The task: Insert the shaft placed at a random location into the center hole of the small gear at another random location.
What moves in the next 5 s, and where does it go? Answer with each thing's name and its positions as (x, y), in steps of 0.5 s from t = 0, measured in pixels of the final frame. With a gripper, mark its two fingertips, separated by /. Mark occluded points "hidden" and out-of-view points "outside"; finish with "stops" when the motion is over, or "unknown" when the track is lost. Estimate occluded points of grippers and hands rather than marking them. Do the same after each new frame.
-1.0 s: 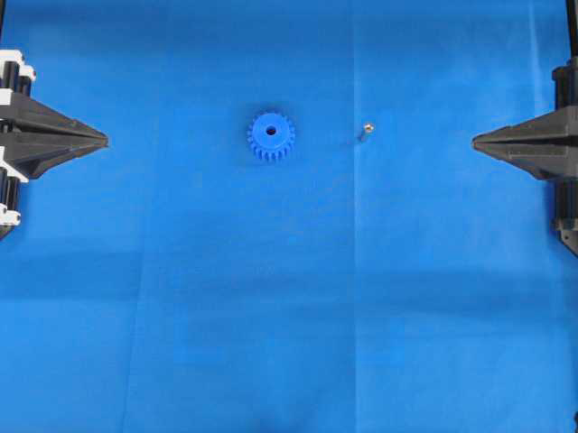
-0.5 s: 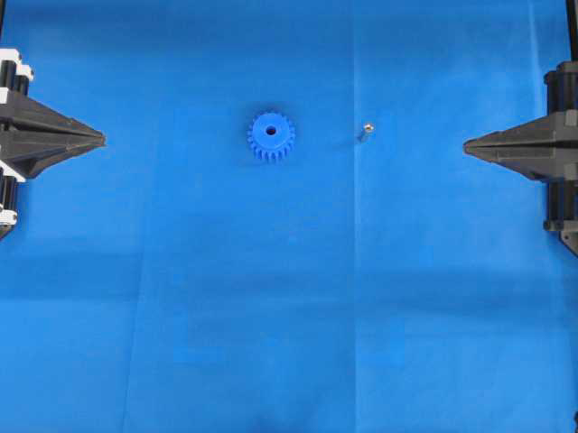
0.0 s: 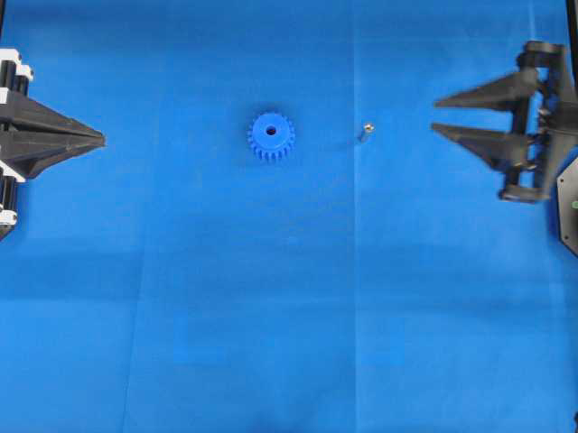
small metal shaft: (367, 131) (367, 131) (367, 131) (367, 131) (367, 131) (348, 122) (329, 113) (299, 110) (269, 113) stops
robot's right gripper: (426, 132)/(429, 103) (369, 137)/(382, 92) (349, 141)/(365, 102) (352, 130)/(359, 114) (353, 131)/(355, 127) (362, 117)/(364, 112) (338, 112)/(340, 107) (268, 114)/(270, 109) (254, 112)/(256, 107) (253, 118)/(255, 113) (253, 116)/(254, 112)

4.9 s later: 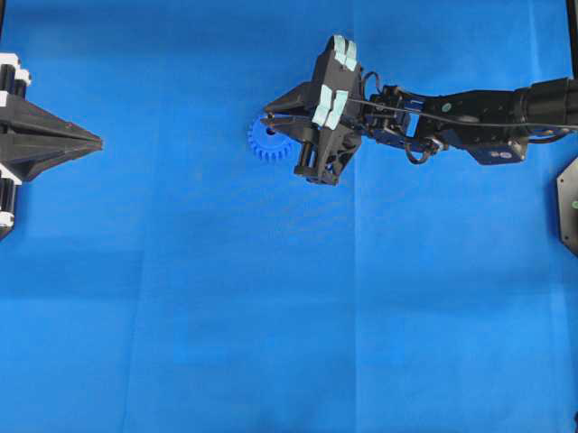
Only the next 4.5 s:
small metal shaft: (269, 118) (267, 107) (268, 118) (269, 125) (270, 128) stops
robot's right gripper: (253, 117)/(255, 113) (251, 108)/(253, 103) (251, 116)/(253, 111) (252, 124)/(253, 120) (254, 130)/(256, 125) (254, 130)/(256, 125) (244, 148)/(261, 106) (241, 134)/(258, 90) (252, 132)/(268, 86) (312, 139)/(326, 92)

